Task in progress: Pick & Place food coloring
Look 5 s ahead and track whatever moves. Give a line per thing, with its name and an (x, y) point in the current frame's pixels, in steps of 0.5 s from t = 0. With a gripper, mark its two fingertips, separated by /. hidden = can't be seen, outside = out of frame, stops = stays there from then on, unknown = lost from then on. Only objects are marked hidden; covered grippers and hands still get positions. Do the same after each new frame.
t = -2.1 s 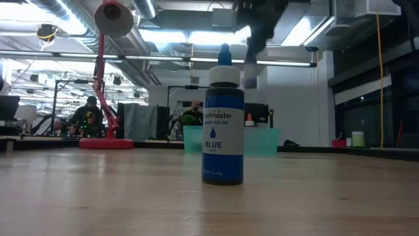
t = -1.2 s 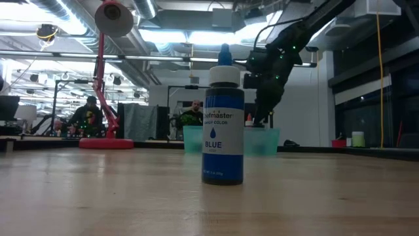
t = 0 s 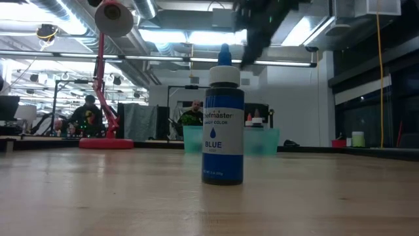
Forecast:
yellow food coloring bottle: hidden hidden hidden hidden hidden hidden hidden hidden (44, 41) (119, 21) (143, 29)
robot's left gripper: outside (95, 11)/outside outside outside outside outside outside outside (30, 68)/(21, 55) (129, 53)/(128, 44) (156, 55)/(156, 49)
robot's right gripper: (243, 67)/(242, 72) (241, 23)/(242, 28) (250, 29)/(249, 34) (250, 22)/(247, 28) (250, 20)/(247, 26) (250, 20)/(247, 27) (250, 20)/(247, 27) (250, 20)/(247, 27) (245, 6)/(242, 16) outside outside/(168, 13)

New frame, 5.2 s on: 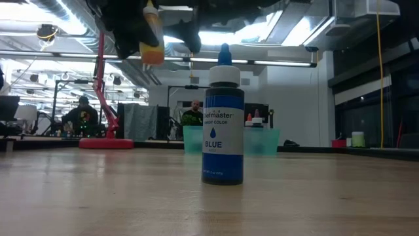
yellow food coloring bottle: (152, 33) (155, 33) (158, 31) (159, 34) (173, 41) (215, 57) (244, 77) (252, 98) (251, 111) (250, 126) (251, 129)
robot's left gripper: (158, 54)/(157, 47) (160, 54)/(159, 47) (165, 52)/(165, 46) (165, 55)/(166, 42) (130, 42)/(130, 25) (124, 36)/(123, 22) (125, 38)/(124, 26) (127, 41)/(130, 32) stops
robot's right gripper: outside/(159, 23) outside/(153, 23) (151, 1)/(151, 25) (151, 6)/(151, 18) (163, 15)/(162, 25) (208, 46)/(208, 51) (239, 67)/(240, 69) (250, 88)/(251, 88) (247, 105)/(249, 106) (248, 118)/(249, 119) (248, 119)/(249, 121)

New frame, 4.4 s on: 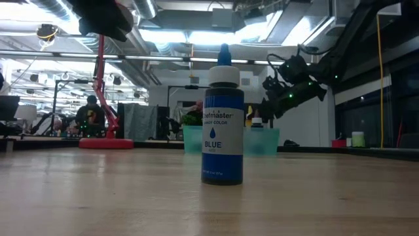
blue food coloring bottle: (223, 117) (223, 117) (223, 117) (223, 117) (223, 117) (223, 117) (223, 117) (225, 117) (232, 116) stops
robot's left gripper: (127, 41)/(131, 32) (127, 41)/(132, 32) (127, 41)/(132, 33) (127, 41)/(132, 33) (140, 49)/(139, 39) (157, 49)/(145, 35) (171, 66)/(159, 47) (200, 107)/(190, 81) (229, 140)/(228, 121) (244, 155)/(253, 144) (229, 172)/(230, 169)
robot's right gripper: (247, 115)/(249, 116) (248, 119)/(249, 121) (248, 120)/(250, 122) (251, 96)/(253, 98) (275, 35)/(278, 38) (286, 8)/(287, 14) outside outside outside outside outside

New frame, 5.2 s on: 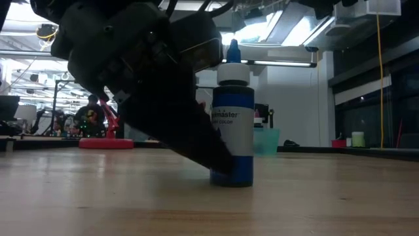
blue food coloring bottle: (232, 116) (232, 88) (232, 60) (232, 38) (232, 38) (232, 39) (232, 38) (232, 38) (233, 41) (234, 52) (234, 65)
robot's left gripper: (230, 171)/(231, 168) (248, 151)/(250, 146) (236, 69)/(239, 62) (233, 64)/(235, 59) (233, 64)/(235, 59) (232, 66)/(234, 61) (233, 64)/(234, 59) (235, 63)/(236, 57) (234, 65)/(235, 59) (231, 56)/(233, 44) (189, 25)/(190, 5)
robot's right gripper: outside outside outside outside/(252, 27) (228, 9)/(224, 33) (234, 19)/(231, 33) (232, 14)/(229, 29) (229, 4)/(225, 23) (231, 15)/(228, 27) (233, 19)/(230, 30) (229, 39)/(229, 47)

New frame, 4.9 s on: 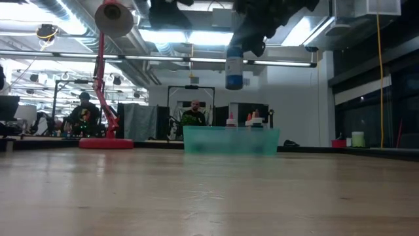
blue food coloring bottle: (234, 61) (233, 79) (232, 106) (236, 112) (237, 124) (238, 128) stops
robot's left gripper: (192, 30)/(193, 8) (185, 26)/(184, 11) (163, 12)/(163, 4) (158, 13)/(160, 6) (159, 11)/(161, 5) (160, 10)/(162, 4) (165, 14)/(166, 8) (170, 13)/(172, 7) (170, 13)/(172, 7) (170, 12)/(172, 7) (168, 6)/(170, 0)
robot's right gripper: (232, 38)/(231, 46) (228, 63)/(231, 66) (225, 93)/(229, 95) (229, 97)/(232, 99) (228, 109)/(231, 111) (231, 114)/(234, 116) (230, 114)/(233, 116) (231, 114)/(234, 117) (232, 119)/(235, 121) (230, 116)/(234, 120) (226, 93)/(230, 97)

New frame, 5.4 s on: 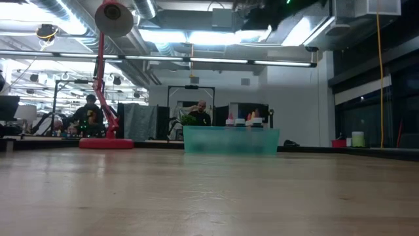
robot's left gripper: outside (144, 7)/(144, 7) outside (115, 46)/(115, 45) (111, 57)/(111, 56) stops
robot's right gripper: (240, 33)/(241, 35) (242, 7)/(242, 7) (241, 3)/(241, 3) outside outside outside (348, 27)/(348, 27) (339, 51)/(339, 51) (343, 48)/(341, 48) stops

